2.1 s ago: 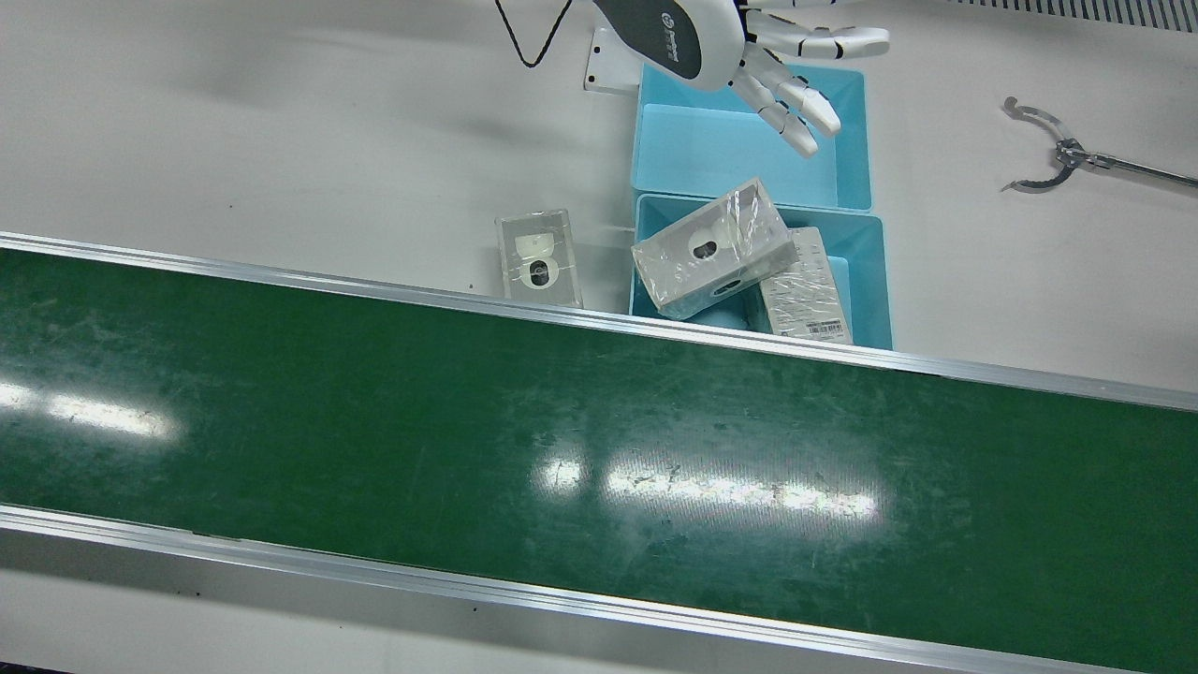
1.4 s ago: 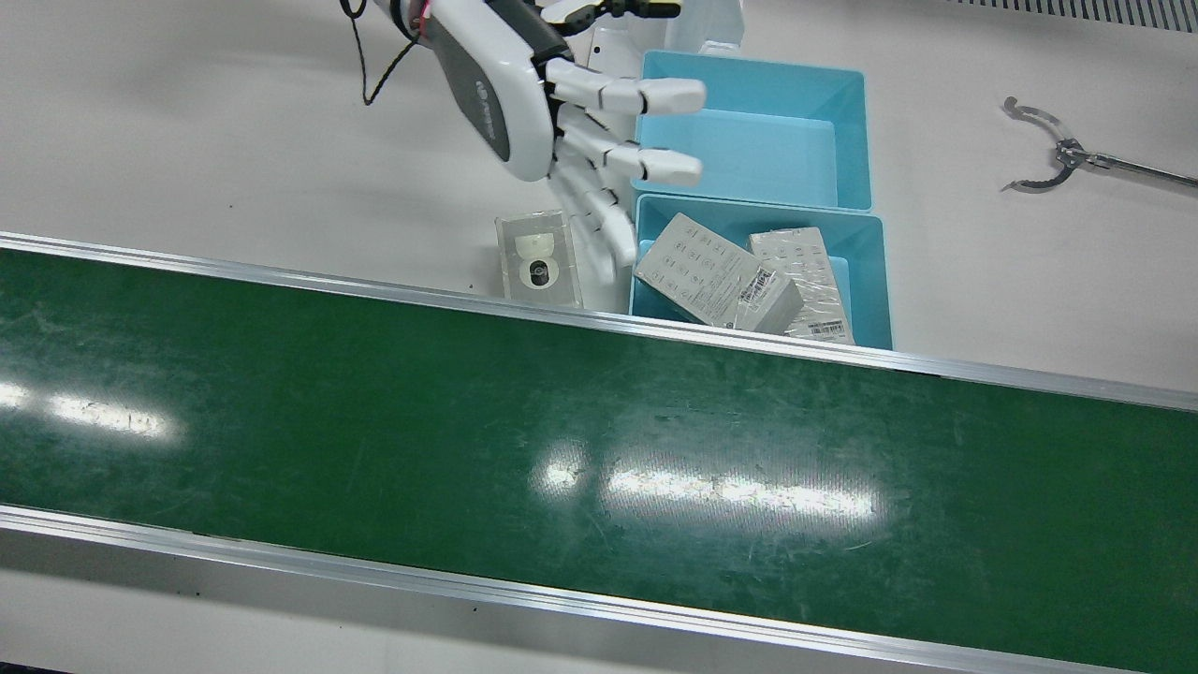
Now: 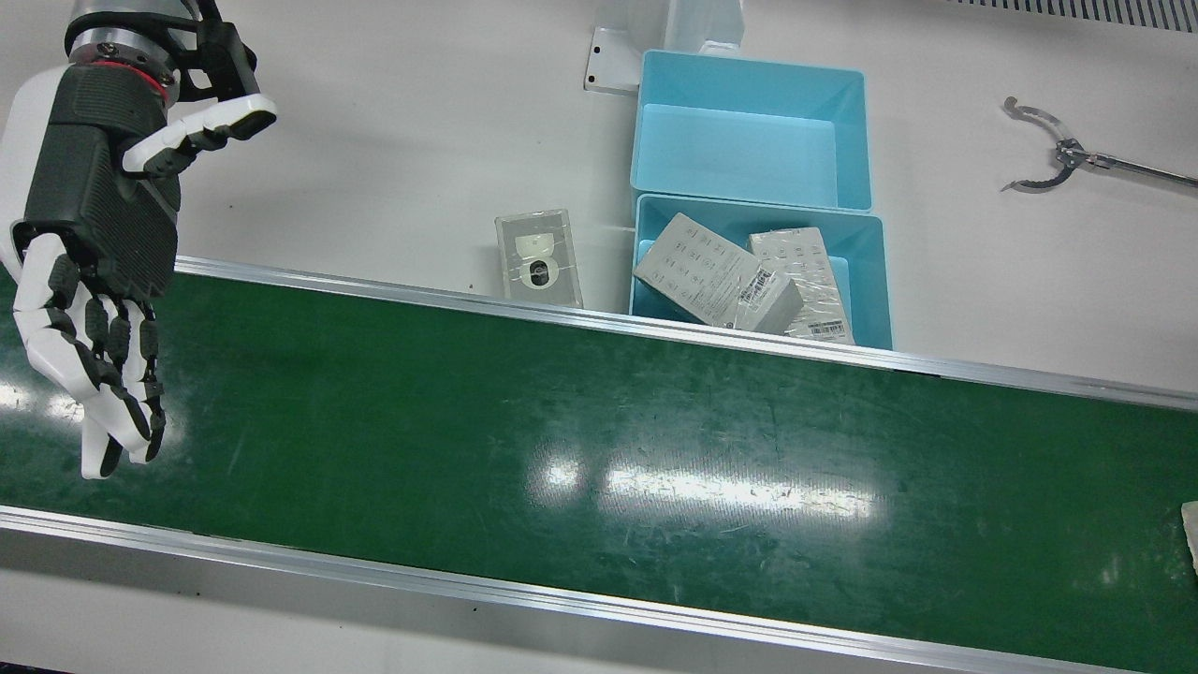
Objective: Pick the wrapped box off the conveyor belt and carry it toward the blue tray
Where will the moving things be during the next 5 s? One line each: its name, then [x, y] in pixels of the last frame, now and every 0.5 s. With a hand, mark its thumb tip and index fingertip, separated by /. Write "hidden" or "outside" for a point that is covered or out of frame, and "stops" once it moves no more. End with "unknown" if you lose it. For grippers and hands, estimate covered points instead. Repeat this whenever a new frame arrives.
plastic-wrapped white box: [1196, 539] [1187, 535] [1179, 530] [1158, 521] [1129, 509] [1099, 502] [1065, 495] [1018, 488] [971, 481] [921, 474] [868, 466]
white five-fingered robot hand: [271, 112]/[144, 446] [264, 132]/[162, 443] [256, 151]/[180, 441] [302, 178]/[234, 449] [384, 210]/[313, 464] [393, 212]/[329, 470] [396, 219]/[340, 479] [374, 247]/[330, 503] [363, 261]/[327, 512] [361, 265]/[329, 510] [367, 267]/[336, 505]

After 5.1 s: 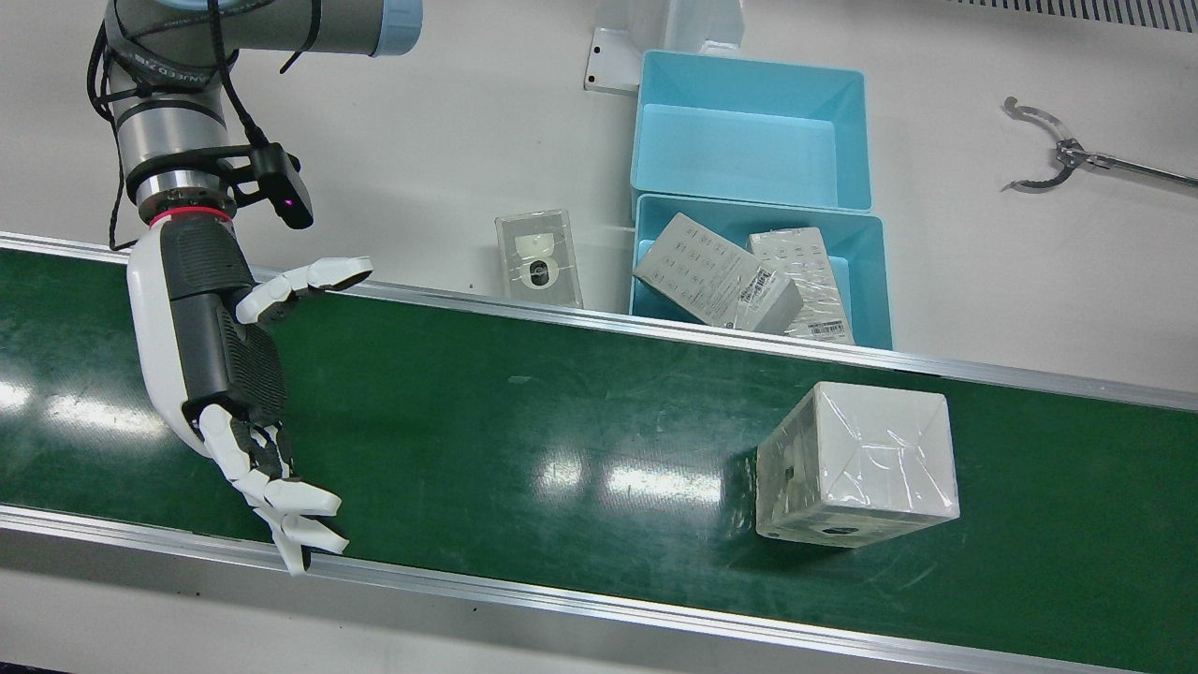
plastic-wrapped white box: [857, 464] [809, 458] [760, 451] [711, 444] [661, 436] [610, 429] [559, 422] [507, 416] [535, 337] [655, 167] [766, 21]
white five-fingered robot hand: [369, 268]/[337, 504] [405, 284]/[350, 517] [442, 300]/[363, 530] [482, 298]/[418, 516] [522, 296]/[472, 503] [535, 307]/[494, 498] [542, 321]/[507, 495] [548, 335]/[520, 492] [563, 251]/[547, 401] [664, 109]/[665, 184] [761, 0]/[781, 6]

